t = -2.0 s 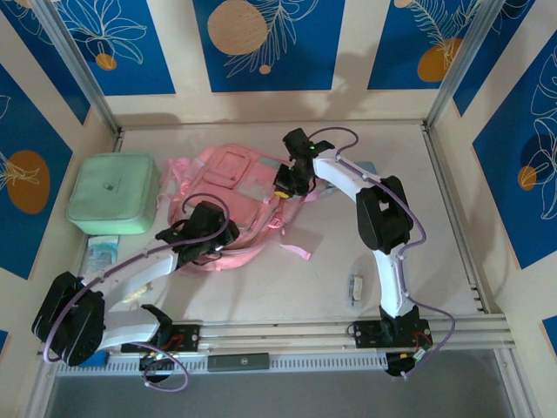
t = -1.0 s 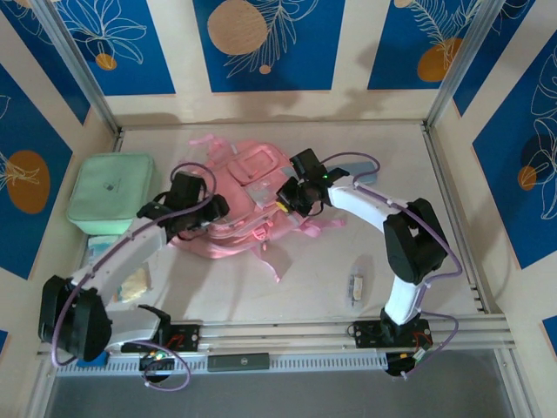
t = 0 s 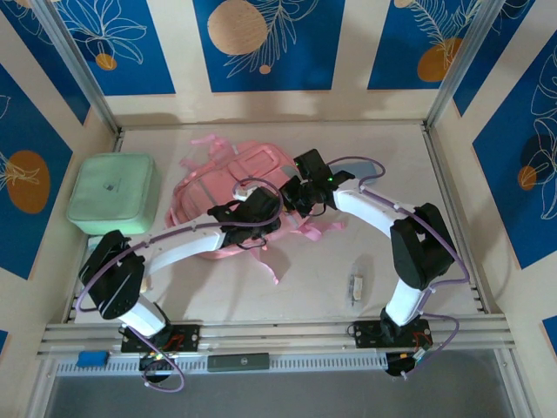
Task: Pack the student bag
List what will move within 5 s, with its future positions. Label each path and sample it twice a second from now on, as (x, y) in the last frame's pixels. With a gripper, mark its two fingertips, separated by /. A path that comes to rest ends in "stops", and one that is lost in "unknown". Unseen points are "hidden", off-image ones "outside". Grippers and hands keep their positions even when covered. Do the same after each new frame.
robot's left gripper: (264, 224)/(274, 220) (263, 221)/(270, 218) (264, 216)/(265, 216) (259, 217)/(259, 217) (244, 233)/(245, 233) (244, 233)/(245, 233) (224, 237)/(224, 237) (237, 239)/(238, 239) stops
robot's right gripper: (280, 204)/(280, 204) (280, 203)/(280, 203) (279, 200)/(279, 200) (282, 195)/(282, 195) (282, 196)/(282, 197) (281, 197)/(281, 197) (288, 182)/(288, 182) (285, 177)/(295, 187) (255, 208)/(266, 218) (252, 213)/(265, 225) (255, 216)/(258, 219)

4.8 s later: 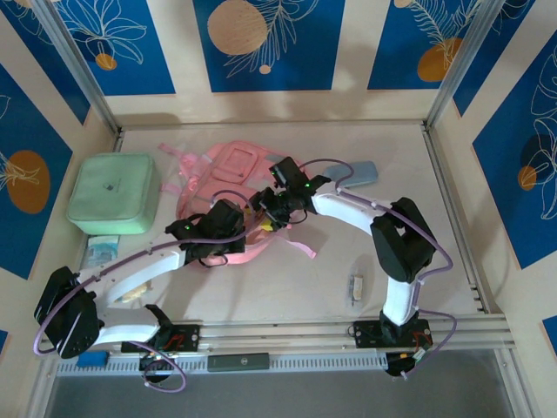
pink backpack: (239, 199) (238, 202) (245, 208) (245, 209) (248, 210) (250, 209) (250, 206) stops
robot's left gripper: (239, 240)/(240, 240) (236, 240)/(237, 240) (235, 241)/(236, 241) (245, 246)/(246, 246) (243, 242)/(243, 242) (223, 244)/(224, 244) (213, 227)/(213, 227) (207, 233)/(207, 233) (203, 243)/(213, 241) (213, 239)/(227, 237) (239, 226)/(257, 225)
robot's right gripper: (249, 212)/(261, 223) (265, 213)/(266, 214) (281, 194)/(284, 197) (256, 219)/(269, 230) (264, 214)/(265, 216) (285, 199)/(286, 200) (285, 194)/(286, 196) (272, 190)/(273, 191) (289, 177)/(308, 185) (338, 152)/(364, 164) (339, 139)/(364, 148)

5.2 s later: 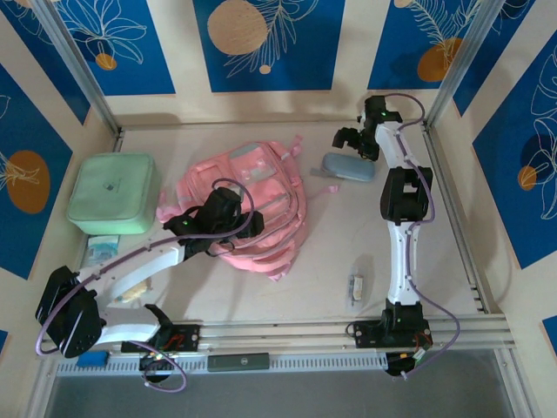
blue-grey pencil case: (349, 167) (348, 190) (347, 194) (343, 204) (340, 211) (337, 217) (333, 222) (330, 223) (331, 222) (332, 218) (333, 214)
robot's left gripper: (241, 223)/(260, 222) (237, 222)/(258, 219) (230, 222)/(253, 219) (225, 223)/(251, 220) (223, 227)/(249, 224) (228, 229)/(254, 224) (227, 228)/(253, 224) (224, 228)/(251, 224) (218, 226)/(246, 224) (217, 211)/(247, 219) (236, 211)/(258, 229)
robot's right gripper: (338, 148)/(362, 156) (338, 170)/(364, 179) (335, 171)/(361, 178) (328, 189)/(354, 197) (327, 202)/(356, 208) (328, 210)/(355, 217) (322, 229)/(352, 231) (319, 237)/(348, 237) (322, 238)/(348, 238) (328, 226)/(351, 228) (328, 219)/(351, 224)

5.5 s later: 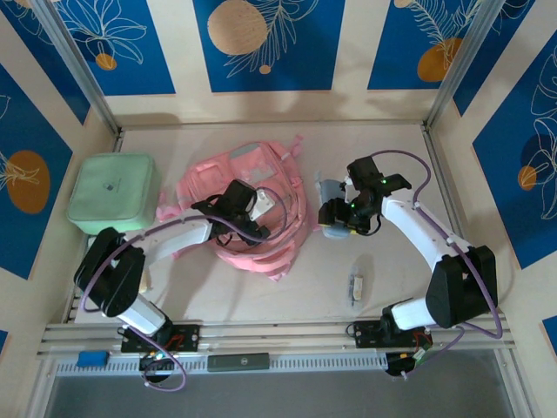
pink backpack: (246, 206) (246, 205) (248, 204) (259, 210) stops
blue-grey pencil case: (334, 209) (333, 209) (332, 211) (314, 214) (296, 217) (290, 220) (284, 214) hidden hidden hidden hidden
robot's left gripper: (246, 210)/(263, 231) (255, 212)/(263, 222) (258, 205)/(259, 206) (271, 194)/(272, 194) (269, 192)/(270, 192) (270, 192)/(271, 192) (270, 191)/(271, 192) (269, 191)/(270, 191) (269, 191)/(270, 191) (270, 192)/(271, 192) (266, 207)/(277, 206)
robot's right gripper: (324, 224)/(346, 229) (323, 223)/(344, 228) (325, 227)/(346, 232) (305, 229)/(327, 232) (288, 226)/(312, 231) (292, 224)/(304, 230) (287, 217)/(294, 222) (275, 210)/(283, 216) (283, 207)/(288, 211) (275, 214)/(276, 214) (314, 210)/(320, 212)

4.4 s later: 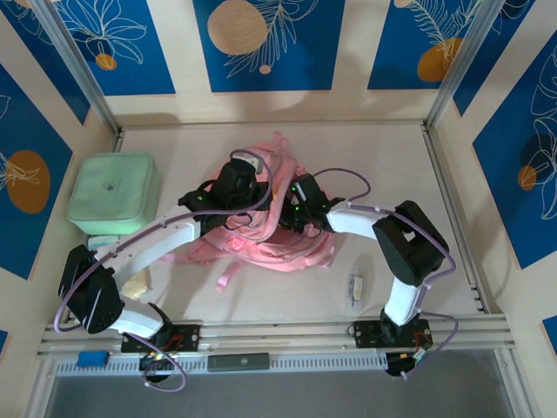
robot's left gripper: (269, 191)/(270, 191) (272, 201)/(279, 201) (239, 218)/(254, 216) (207, 235)/(223, 229) (202, 242)/(220, 235) (225, 235)/(235, 227) (239, 239)/(246, 231) (247, 233)/(248, 232) (250, 230)/(250, 229) stops
robot's right gripper: (273, 218)/(273, 218) (308, 207)/(311, 209) (288, 233)/(299, 232) (256, 255)/(269, 255) (266, 247)/(278, 250) (271, 239)/(283, 242) (271, 240)/(283, 242) (273, 238)/(286, 241) (269, 241)/(280, 245) (266, 243)/(274, 247) (267, 241)/(273, 244)

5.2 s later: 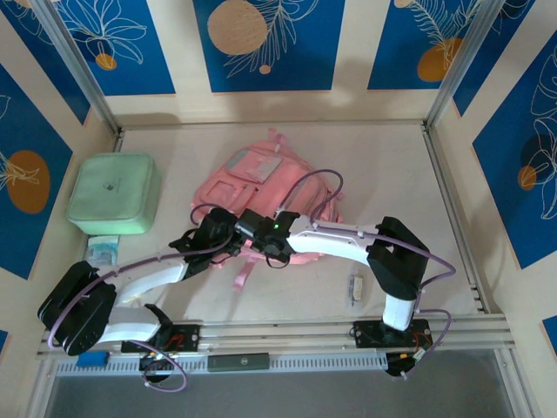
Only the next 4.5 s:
pink backpack: (265, 202) (264, 202) (265, 202) (267, 203) (267, 203) (267, 203) (266, 203) (262, 208) (268, 210) (276, 210)
robot's left gripper: (250, 227)/(250, 226) (242, 224)/(242, 223) (232, 211)/(232, 210) (223, 221)/(230, 211) (240, 234)/(247, 224) (255, 245)/(259, 238) (254, 237)/(255, 236) (223, 226)/(223, 226) (218, 202)/(222, 198) (230, 232)/(238, 223)
robot's right gripper: (272, 244)/(273, 244) (292, 246)/(293, 246) (281, 246)/(281, 246) (275, 250)/(280, 250) (277, 251)/(278, 251) (276, 250)/(277, 250) (284, 246)/(284, 246) (307, 230)/(308, 230) (285, 245)/(285, 245) (283, 247)/(284, 247)

